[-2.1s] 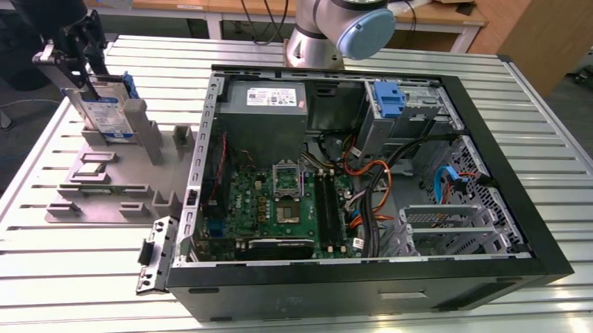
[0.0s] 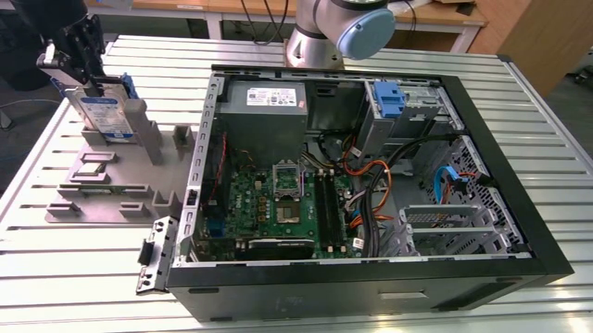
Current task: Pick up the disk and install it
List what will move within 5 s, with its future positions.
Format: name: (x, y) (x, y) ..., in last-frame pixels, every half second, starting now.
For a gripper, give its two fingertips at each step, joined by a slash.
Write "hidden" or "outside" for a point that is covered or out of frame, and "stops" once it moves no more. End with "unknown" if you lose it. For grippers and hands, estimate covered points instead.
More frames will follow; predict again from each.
hard disk in blue caddy: (106, 111) (104, 108) (102, 104) (100, 99) (99, 98) (98, 96) (96, 95) (95, 93) stops
gripper: (104, 87)/(98, 97) (103, 86)/(97, 96) (100, 81)/(94, 91) (96, 73)/(90, 83) (96, 73)/(90, 83) (95, 72)/(89, 82) (94, 69)/(88, 79) (93, 67)/(87, 77) stops

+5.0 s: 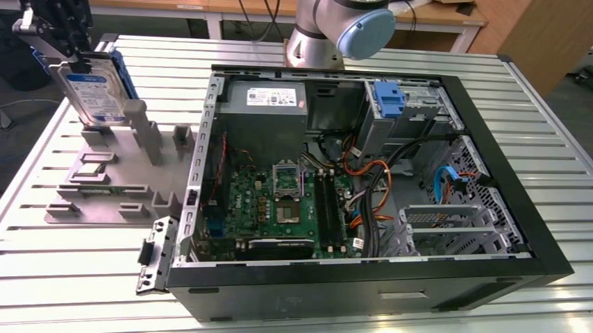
hard disk in blue caddy: (94, 90) (93, 88) (92, 88) (92, 87) (89, 82) (88, 79) (86, 77) (85, 75) (85, 73) stops
gripper: (91, 64)/(85, 74) (91, 63)/(85, 73) (91, 63)/(84, 72) (90, 61)/(84, 71) (88, 57)/(81, 67) (86, 52)/(79, 62) (84, 49)/(77, 59) (84, 48)/(77, 58) stops

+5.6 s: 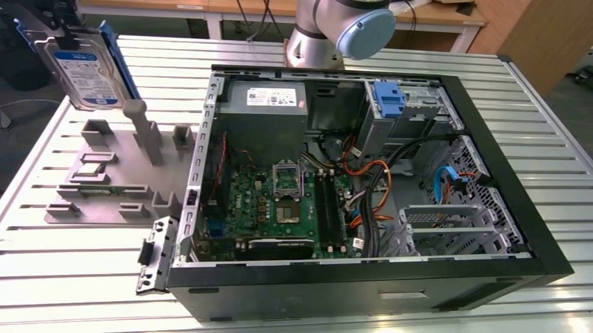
hard disk in blue caddy: (83, 68) (80, 65) (78, 60) (75, 55) (72, 50) (70, 46) (67, 41) (65, 37) (63, 34) stops
gripper: (81, 41)/(73, 51) (78, 36)/(71, 46) (75, 30)/(68, 40) (72, 24)/(64, 33) (69, 17)/(60, 27) (65, 11)/(57, 21) (63, 6)/(54, 15) outside/(50, 8) outside/(48, 5) stops

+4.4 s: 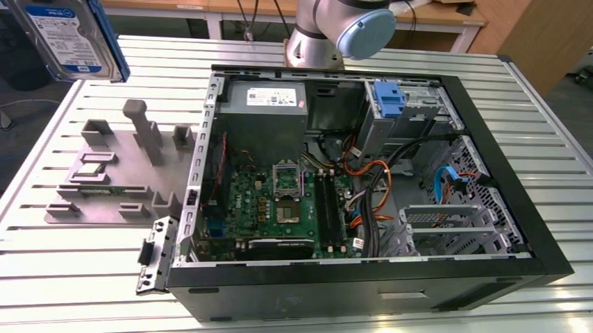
hard disk in blue caddy: (62, 31) (61, 31) (61, 30) (61, 29) (61, 28) (60, 26) (59, 25) (58, 23) stops
gripper: outside/(48, 5) outside/(48, 4) outside/(47, 3) outside/(46, 1) outside outside outside outside stops

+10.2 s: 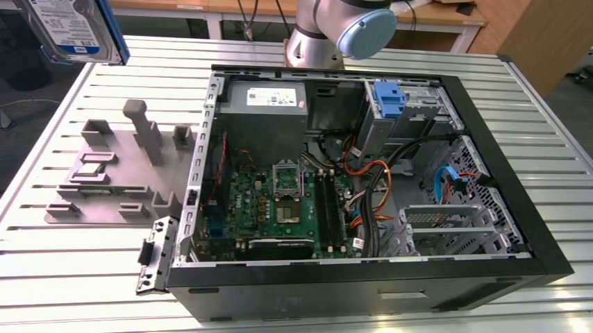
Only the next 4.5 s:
hard disk in blue caddy: (60, 9) (64, 9) (69, 9) (75, 10) (79, 11) (78, 14) (77, 16) (76, 15) stops

